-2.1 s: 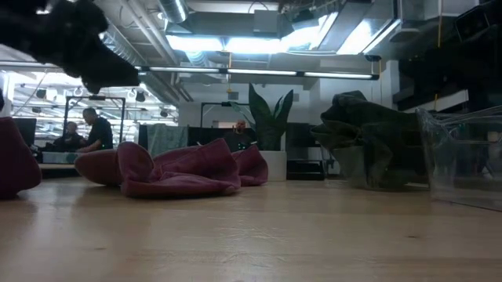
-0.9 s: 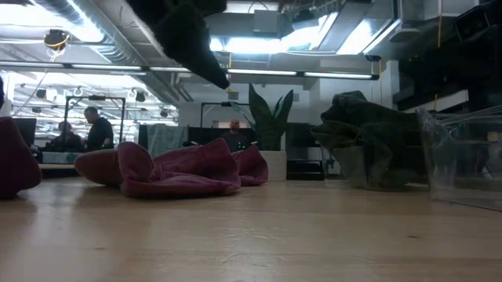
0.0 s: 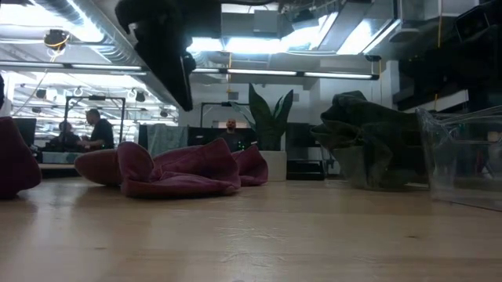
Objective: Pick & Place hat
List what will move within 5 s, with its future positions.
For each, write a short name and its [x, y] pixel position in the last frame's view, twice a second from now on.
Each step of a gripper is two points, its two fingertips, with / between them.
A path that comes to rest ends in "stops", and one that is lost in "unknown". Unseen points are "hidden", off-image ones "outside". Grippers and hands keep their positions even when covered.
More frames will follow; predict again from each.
maroon cap: [163, 170] [163, 170] [163, 170] [163, 170] [169, 172] [153, 176] [121, 180] [102, 182] [105, 181] [124, 174] [160, 151]
robot's left gripper: [189, 110]/[185, 104] [189, 95]/[168, 92] [211, 109]/[185, 111] [238, 150]/[227, 154] [230, 193]/[220, 197] [104, 194]/[65, 182] [189, 114]/[164, 101] [98, 105]/[131, 75] [60, 216]/[105, 215] [80, 212]/[90, 216] [111, 173]/[111, 173]

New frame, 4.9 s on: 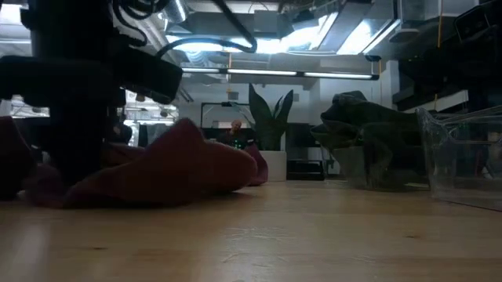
maroon cap: [149, 168] [206, 82] [239, 35] [337, 12] [459, 16] [467, 19] [468, 61] [469, 103] [469, 110] stops
robot's left gripper: [93, 193]/[93, 194] [147, 67]/[147, 67] [191, 2]/[191, 1] outside outside outside [490, 41]/[491, 41] [493, 82]/[494, 81] [496, 83]/outside [456, 79]/[498, 34] [338, 76]/[356, 55]

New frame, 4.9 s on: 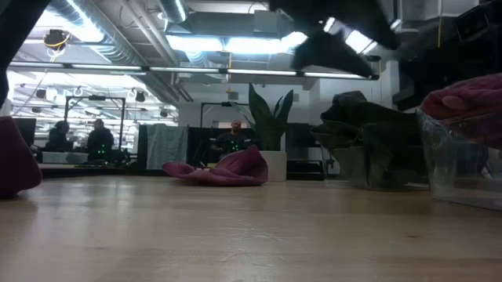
maroon cap: [220, 168] [220, 168] [220, 168] [220, 168] [223, 170] [173, 174] [118, 178] [106, 177] [114, 178] [158, 178] [221, 169]
robot's left gripper: [368, 70]/[389, 45] [252, 97]/[268, 89] [232, 126]/[224, 129] [233, 160]/[215, 165] [237, 180]/[219, 188] [218, 193]/[205, 182] [135, 202]/[110, 179] [107, 128]/[141, 115] [100, 193]/[138, 196] [155, 216]/[165, 218] [198, 203]/[163, 214]

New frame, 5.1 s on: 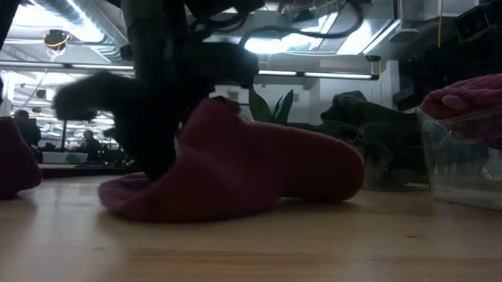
maroon cap: [234, 167] [234, 164] [234, 164] [233, 164] [233, 164] [232, 164] [238, 164] [254, 164] [266, 164] [280, 164] [288, 165]
robot's left gripper: [203, 189]/[175, 201] [206, 145]/[203, 145] [190, 149]/[198, 141] [172, 176]/[178, 176] [175, 179]/[183, 179] [176, 153]/[181, 153] [171, 192]/[178, 196] [175, 203]/[183, 209] [186, 202]/[195, 209] [198, 199]/[205, 204] [215, 198]/[216, 198]

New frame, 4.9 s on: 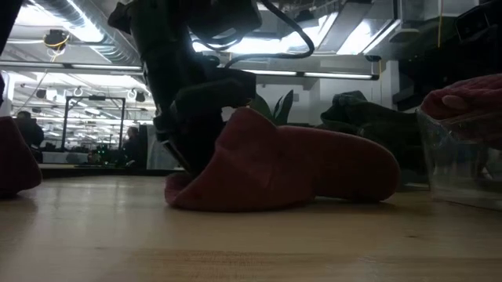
maroon cap: [281, 164] [315, 168] [259, 134] [232, 89] [276, 47] [317, 20] [354, 15] [390, 13] [418, 20] [426, 21] [445, 21]
robot's left gripper: [207, 200]/[209, 201] [243, 185]/[243, 184] [236, 132]/[237, 132] [183, 53]/[183, 53] [204, 2]/[204, 2] outside outside outside outside outside outside

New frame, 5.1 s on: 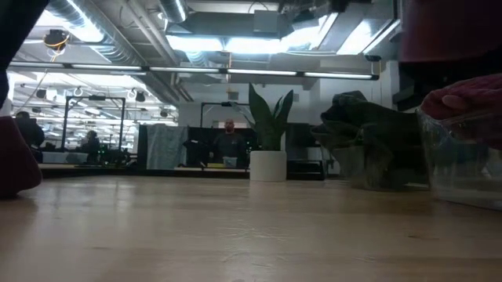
maroon cap: [468, 108] [468, 108] [469, 114] [471, 120] [472, 123] [473, 120] [473, 118] stops
maroon cap: [451, 22] [469, 31] [473, 55] [476, 78] [475, 82] [467, 57] [462, 46] [459, 43] [447, 45] stops
robot's left gripper: outside outside outside outside outside [456, 33]/[457, 32] [432, 57]/[455, 34] [433, 44]/[458, 16] [429, 15]/outside outside outside
robot's right gripper: [421, 54]/[399, 65] [421, 54]/[399, 64] [421, 54]/[399, 65] [421, 54]/[399, 64] [421, 54]/[399, 65] [421, 54]/[399, 65] [421, 54]/[399, 64] [421, 54]/[399, 64] [421, 54]/[399, 64] [419, 28]/[400, 56] outside

